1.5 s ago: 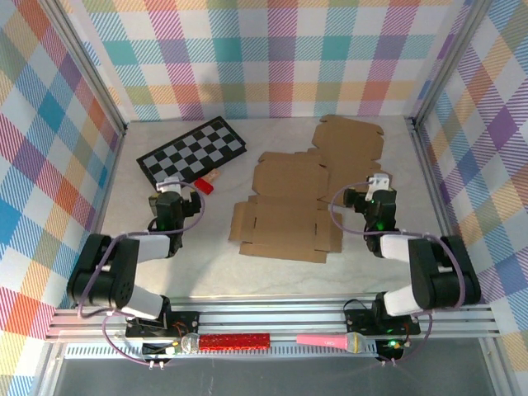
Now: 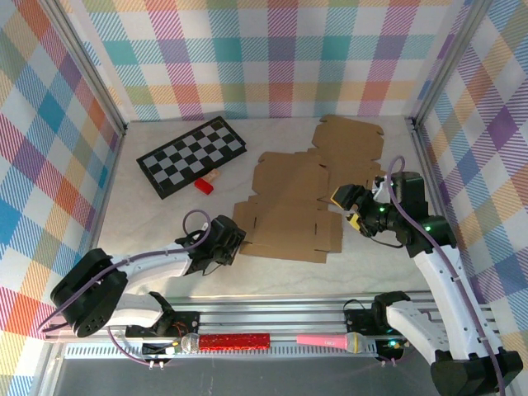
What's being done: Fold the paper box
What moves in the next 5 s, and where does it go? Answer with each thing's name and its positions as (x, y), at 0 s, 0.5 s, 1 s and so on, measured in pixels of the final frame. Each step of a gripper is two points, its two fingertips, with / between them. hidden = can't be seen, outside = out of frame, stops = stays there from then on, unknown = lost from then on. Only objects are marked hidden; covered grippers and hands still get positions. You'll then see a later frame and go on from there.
brown cardboard box: (287, 208) (289, 204) (292, 200) (292, 194) (286, 190) (282, 186) (276, 181) (281, 183) (293, 190) (277, 203) (264, 212)
robot's left gripper: (235, 249)/(242, 236) (240, 241)/(243, 232) (241, 233)/(241, 232) (244, 209)/(244, 209) (240, 207)/(240, 207) (238, 209)/(238, 209) (235, 210)/(235, 210) (230, 212)/(233, 188) (173, 196)/(183, 172) (171, 208)/(185, 190) (170, 234)/(183, 225)
robot's right gripper: (333, 198)/(346, 216) (332, 201)/(344, 218) (328, 208)/(340, 226) (295, 231)/(307, 251) (284, 218)/(291, 238) (286, 207)/(289, 218) (286, 199)/(287, 202) (289, 173)/(289, 173) (304, 144)/(304, 144) (256, 163)/(256, 163) (250, 177)/(250, 177)

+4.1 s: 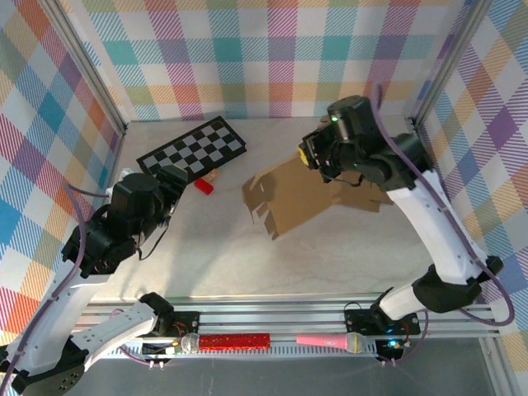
brown cardboard box: (295, 191) (272, 206) (264, 212) (265, 212) (266, 211) (267, 211) (268, 211) (268, 212) stops
robot's left gripper: (171, 197)/(182, 174) (171, 216)/(184, 201) (170, 237)/(181, 229) (179, 241)/(189, 237) (195, 230)/(207, 227) (208, 226)/(220, 225) (214, 225)/(227, 224) (217, 225)/(231, 225) (216, 227)/(230, 226) (217, 226)/(234, 224) (220, 225)/(236, 223)
robot's right gripper: (302, 150)/(302, 150) (253, 167)/(253, 167) (249, 177)/(249, 177) (244, 178)/(244, 178) (242, 178)/(242, 178) (241, 178)/(241, 178) (243, 177)/(243, 177) (246, 180)/(246, 180) stops

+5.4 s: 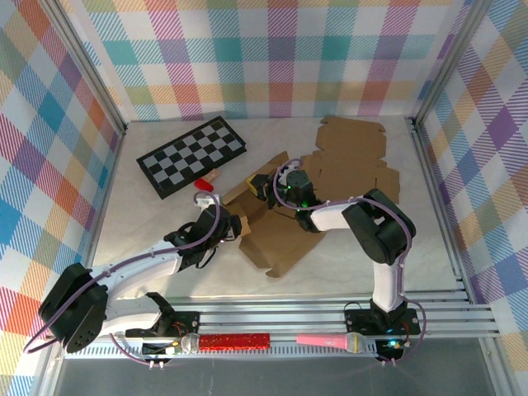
brown cardboard box: (271, 216) (266, 215) (266, 216) (263, 215) (251, 210) (256, 202) (266, 193) (270, 188) stops
robot's left gripper: (219, 223)/(235, 220) (214, 224)/(230, 222) (214, 227)/(229, 224) (219, 222)/(220, 222) (202, 207)/(203, 207) (216, 188)/(217, 188) (230, 182)/(230, 182) (236, 184)/(236, 184) (237, 185)/(238, 185) (235, 184)/(235, 184) (233, 182)/(234, 182)
robot's right gripper: (247, 181)/(247, 181) (244, 183)/(244, 183) (244, 186)/(244, 186) (243, 186)/(243, 186) (262, 145)/(270, 163) (323, 146)/(331, 153) (326, 156)/(332, 159) (319, 147)/(323, 150) (309, 149)/(311, 151) (325, 160)/(333, 170) (306, 165)/(313, 175)

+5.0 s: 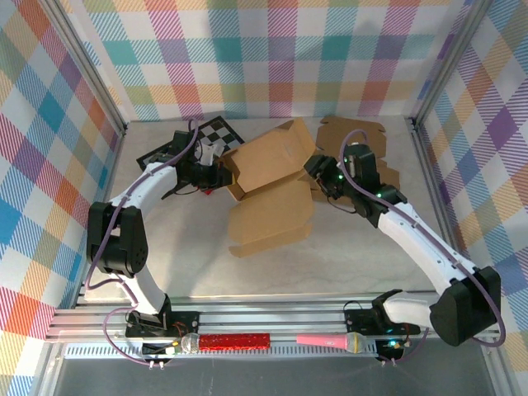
robot's right gripper: (305, 165)/(313, 175) (292, 157)/(298, 164) (278, 150)/(287, 158) (339, 91)/(344, 98) (306, 115)/(308, 121) (296, 124)/(298, 129) (286, 134)/(291, 137) (282, 140)/(291, 138) (275, 145)/(287, 139) (285, 139)/(285, 139) (285, 137)/(288, 135)

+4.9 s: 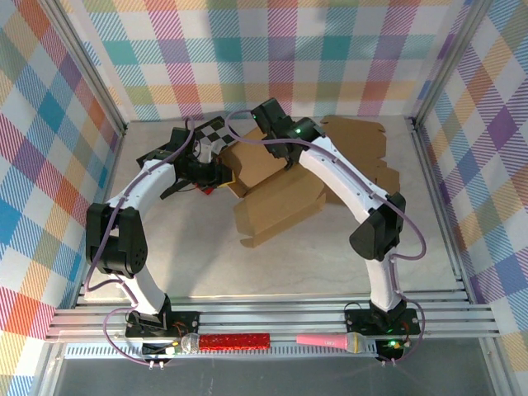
brown cardboard box: (271, 183) (271, 183) (269, 203) (266, 222) (264, 231) (260, 231) (260, 229) (263, 227) (274, 219) (262, 224) (266, 216)
robot's left gripper: (235, 181)/(235, 181) (236, 179)/(236, 179) (236, 198)/(237, 198) (234, 216)/(235, 216) (234, 214)/(235, 214) (227, 215)/(232, 214) (230, 214)/(230, 214) (223, 205)/(237, 203) (211, 198)/(222, 194) (197, 230)/(206, 225) (179, 202)/(194, 190)
robot's right gripper: (284, 138)/(289, 135) (292, 137)/(293, 136) (296, 168)/(296, 167) (296, 195)/(297, 195) (296, 198)/(296, 198) (294, 204)/(295, 204) (293, 205)/(293, 205) (297, 206)/(298, 205) (310, 224)/(310, 224) (303, 241)/(303, 241) (298, 247)/(298, 248)

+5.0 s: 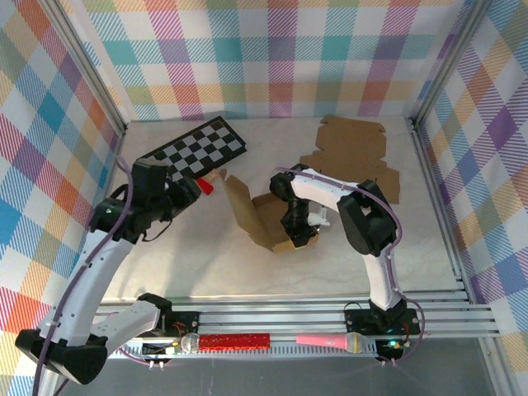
brown cardboard box: (266, 216) (263, 218) (262, 219) (262, 219) (262, 219) (262, 219) (264, 219) (266, 222) (279, 225) (287, 227) (290, 229)
robot's left gripper: (180, 202)/(194, 191) (200, 238)/(206, 231) (225, 215)/(232, 209) (226, 214)/(233, 208) (227, 212)/(234, 206) (228, 212)/(235, 206) (228, 212)/(236, 205) (213, 207)/(224, 200) (208, 215)/(221, 212) (224, 218)/(237, 224) (240, 215)/(252, 223)
robot's right gripper: (298, 247)/(298, 248) (290, 251)/(291, 251) (277, 247)/(283, 256) (278, 226)/(287, 240) (257, 180)/(274, 186) (229, 192)/(243, 192) (237, 194)/(237, 194) (258, 183)/(258, 183) (284, 182)/(284, 182) (293, 186)/(293, 186) (296, 190)/(296, 190)

